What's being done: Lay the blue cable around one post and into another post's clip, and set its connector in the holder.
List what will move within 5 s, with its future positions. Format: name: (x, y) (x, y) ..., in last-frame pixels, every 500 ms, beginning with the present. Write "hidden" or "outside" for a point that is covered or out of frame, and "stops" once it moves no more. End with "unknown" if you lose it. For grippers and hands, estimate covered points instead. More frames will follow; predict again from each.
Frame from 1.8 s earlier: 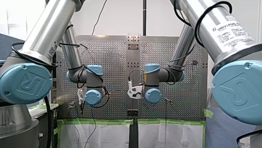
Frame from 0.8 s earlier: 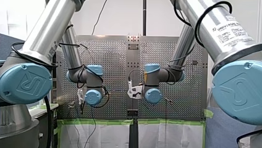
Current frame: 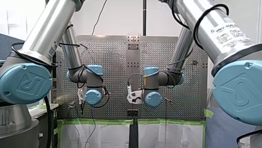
blue cable with connector: (94, 120) (94, 120) (93, 121) (94, 118) (95, 113) (93, 105) (90, 97) (87, 90) (84, 85) (82, 81) (81, 78)
robot's left gripper: (103, 90) (103, 90) (102, 92) (102, 92) (106, 82) (100, 76) (95, 68) (92, 57) (87, 49) (86, 43) (80, 37)
robot's right gripper: (141, 93) (141, 97) (141, 97) (141, 96) (139, 80) (139, 67) (137, 58) (133, 53) (126, 55) (121, 47) (119, 41)

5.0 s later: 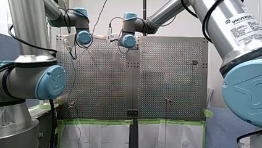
blue cable with connector: (81, 78) (79, 76) (79, 75) (79, 76) (79, 77) (80, 79) (81, 80) (82, 81) (84, 81) (85, 82) (87, 82)
robot's left gripper: (80, 36) (77, 33) (70, 30) (68, 35) (69, 42) (69, 48) (72, 54) (74, 56) (76, 57) (75, 59) (76, 60)
robot's right gripper: (119, 40) (117, 38) (117, 35) (117, 38) (117, 42) (119, 45) (122, 54) (123, 61) (126, 66) (132, 72) (140, 78)

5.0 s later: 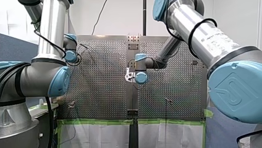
blue cable with connector: (87, 82) (90, 82) (93, 83) (97, 84) (102, 86) (105, 87) (108, 87) (111, 85) (112, 84) (111, 85) (111, 86)
robot's right gripper: (139, 77) (148, 82) (159, 87) (167, 102) (181, 120) (190, 135) (196, 135) (203, 119) (203, 112) (198, 112) (194, 111)

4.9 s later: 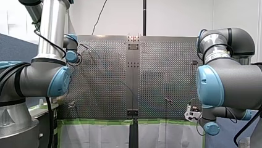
robot's left gripper: (76, 60) (73, 61) (73, 70) (73, 73) (72, 76) (74, 74) (73, 60) (69, 44) (72, 28) (75, 12) (77, 19)
robot's right gripper: (195, 111) (190, 111) (187, 112) (187, 112) (186, 112) stops

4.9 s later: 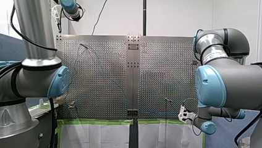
robot's left gripper: (76, 17) (79, 24) (79, 29) (79, 34) (74, 36) (69, 37) (69, 37) (70, 37) (76, 37) (85, 44) (95, 55)

